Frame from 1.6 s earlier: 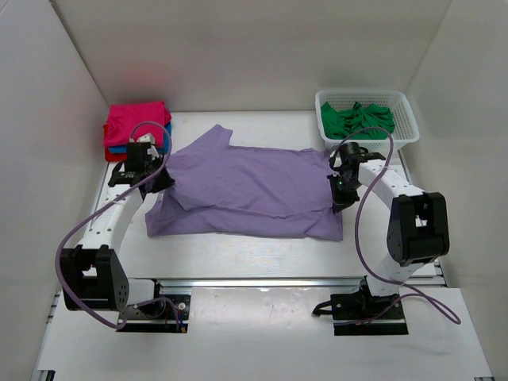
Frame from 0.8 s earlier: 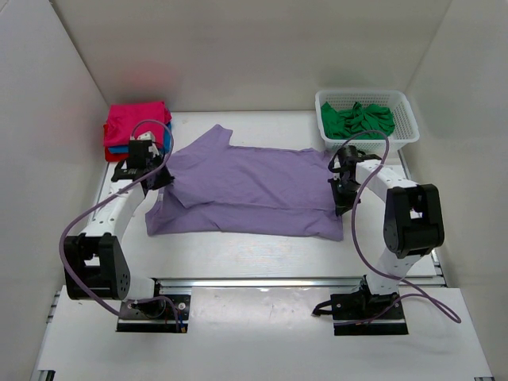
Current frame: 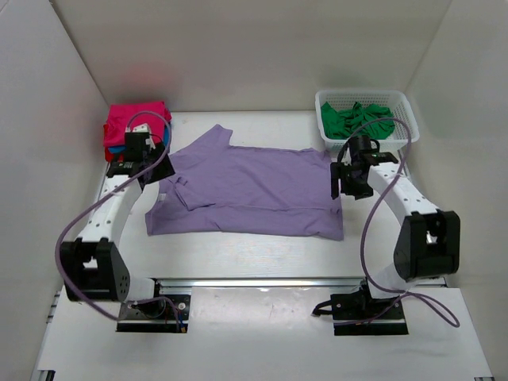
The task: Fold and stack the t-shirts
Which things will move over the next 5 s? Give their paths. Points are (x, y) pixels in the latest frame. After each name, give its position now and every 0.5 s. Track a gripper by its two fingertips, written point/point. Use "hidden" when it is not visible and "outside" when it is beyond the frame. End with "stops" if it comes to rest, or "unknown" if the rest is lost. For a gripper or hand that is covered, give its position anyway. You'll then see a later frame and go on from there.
purple t-shirt: (245, 188) (245, 188) (245, 188) (245, 188) (245, 192) (250, 203) (248, 208) (247, 212) stops
robot's left gripper: (154, 176)/(173, 170) (151, 225)/(167, 220) (152, 237)/(168, 231) (159, 228)/(159, 228) (163, 238)/(163, 238) (167, 252)/(167, 252) (157, 264)/(172, 259) (171, 178)/(175, 177) (181, 157)/(190, 156) (191, 146)/(203, 146) (192, 157)/(204, 156)
robot's right gripper: (335, 198)/(353, 198) (329, 232)/(343, 235) (328, 226)/(341, 229) (326, 240)/(341, 244) (338, 240)/(338, 240) (349, 243)/(349, 243) (343, 249)/(353, 249) (343, 208)/(354, 209) (334, 198)/(343, 199) stops

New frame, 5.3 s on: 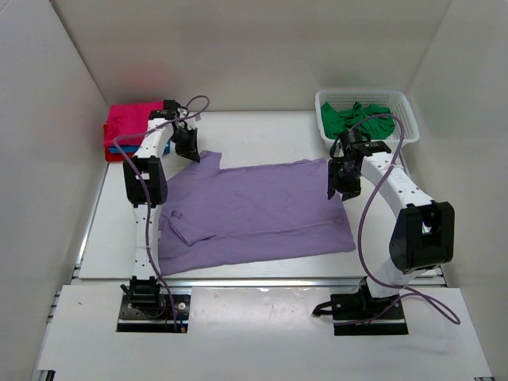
purple t-shirt: (247, 212) (249, 213) (254, 215) (256, 218) (256, 218) (256, 218) (256, 218) (255, 218) (253, 215) (251, 211) (251, 210)
robot's left gripper: (199, 162)/(199, 162) (207, 144)/(207, 144) (213, 211)/(213, 211) (211, 192)/(221, 193) (232, 201)/(242, 203) (218, 198)/(230, 200) (225, 206)/(228, 206) (224, 196)/(226, 196) (206, 162)/(208, 162) (200, 139)/(202, 139) (194, 143)/(196, 143)
robot's right gripper: (331, 198)/(340, 199) (330, 202)/(339, 203) (334, 205)/(344, 207) (331, 204)/(340, 205) (331, 204)/(340, 205) (330, 204)/(340, 205) (330, 204)/(339, 205) (328, 204)/(337, 205) (326, 184)/(335, 186) (318, 169)/(328, 172) (315, 156)/(325, 159)

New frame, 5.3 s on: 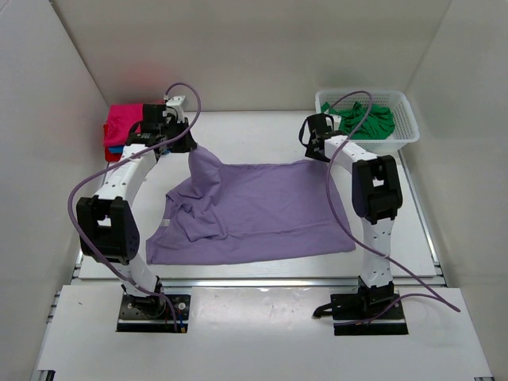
purple t-shirt: (251, 210) (251, 210) (251, 212) (251, 213) (251, 215) (252, 224) (251, 227) stops
robot's left gripper: (195, 144)/(197, 144) (193, 144)/(194, 144) (193, 147)/(195, 147) (192, 156)/(193, 156) (192, 164)/(194, 164) (190, 212)/(192, 212) (181, 221)/(183, 220) (180, 230)/(183, 229) (185, 243)/(187, 242) (182, 248)/(192, 244) (170, 206)/(179, 201)
robot's right gripper: (316, 157)/(325, 160) (318, 162)/(326, 164) (322, 162)/(322, 162) (323, 162)/(323, 162) (325, 166)/(325, 166) (336, 178)/(336, 178) (335, 198)/(335, 198) (336, 208)/(336, 208) (336, 217)/(336, 217) stops

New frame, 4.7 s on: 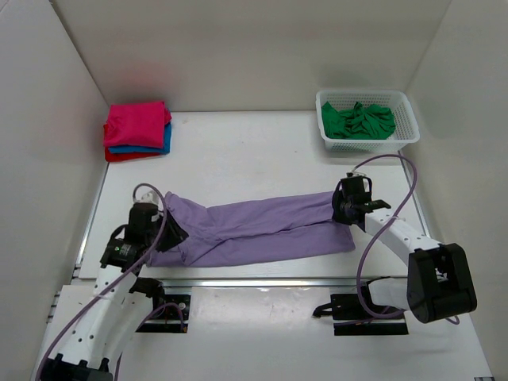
robot's left gripper: (180, 235)/(188, 230) (169, 210)/(178, 205) (162, 203)/(177, 196) (161, 204)/(174, 198) (167, 209)/(167, 209) (161, 215)/(161, 215) (157, 224)/(175, 215) (158, 212)/(170, 206) (165, 211)/(165, 211) (162, 208)/(162, 208) (158, 202)/(158, 202)
robot's right gripper: (336, 217)/(336, 217) (337, 217)/(337, 217) (338, 210)/(341, 210) (336, 207)/(339, 207) (337, 206)/(339, 206) (336, 205)/(339, 206) (336, 201)/(340, 202) (336, 193)/(339, 194) (331, 197)/(339, 199) (331, 190)/(331, 190) (340, 186)/(340, 186)

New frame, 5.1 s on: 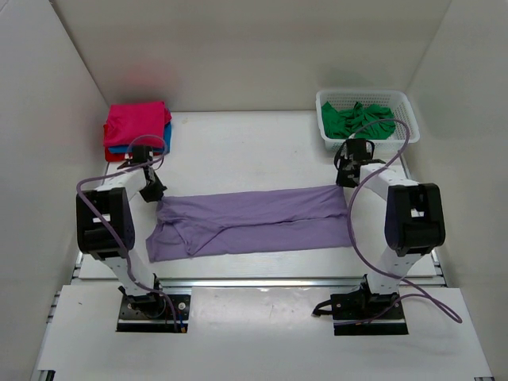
purple t-shirt: (250, 223) (248, 216) (248, 216) (248, 215) (253, 210) (264, 200) (249, 199) (247, 201) (256, 198) stops
robot's left gripper: (158, 199)/(158, 199) (148, 173)/(162, 165) (174, 208)/(184, 203) (179, 218)/(189, 213) (189, 190)/(198, 186) (225, 147)/(233, 144) (235, 145)/(244, 142) (236, 135)/(245, 131) (190, 92)/(203, 87) (188, 155)/(204, 157) (220, 268)/(232, 265)
robot's right gripper: (341, 184)/(341, 184) (340, 181)/(347, 182) (323, 177)/(330, 177) (315, 201)/(322, 200) (314, 226)/(321, 226) (291, 246)/(299, 245) (248, 255)/(254, 252) (245, 264)/(256, 259) (267, 246)/(283, 238) (290, 244)/(307, 240) (302, 258)/(317, 257)

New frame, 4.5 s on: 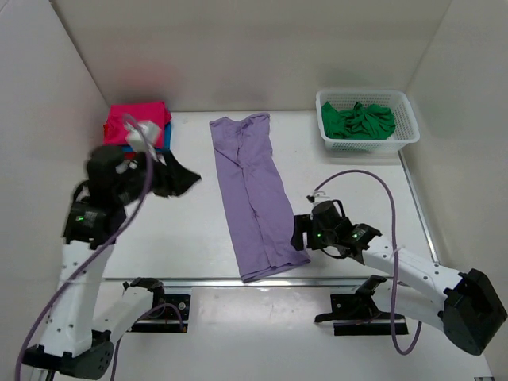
purple t-shirt: (256, 198) (256, 198) (256, 198) (256, 199) (253, 199) (251, 200) (250, 187) (249, 182) (249, 180) stops
robot's left gripper: (192, 168)/(207, 169) (221, 267)/(233, 264) (228, 275)/(242, 274) (243, 269)/(251, 268) (236, 275)/(236, 275) (225, 265)/(225, 265) (221, 224)/(221, 224) (222, 206)/(222, 206) (222, 200)/(222, 200) (222, 196)/(222, 196) (217, 179)/(224, 173)
robot's right gripper: (292, 243)/(309, 240) (301, 258)/(316, 258) (298, 256)/(312, 257) (299, 257)/(308, 257) (299, 270)/(299, 270) (294, 263)/(294, 263) (285, 219)/(285, 219) (283, 195)/(283, 195) (281, 186)/(281, 186) (279, 182)/(279, 182) (274, 169)/(282, 169)

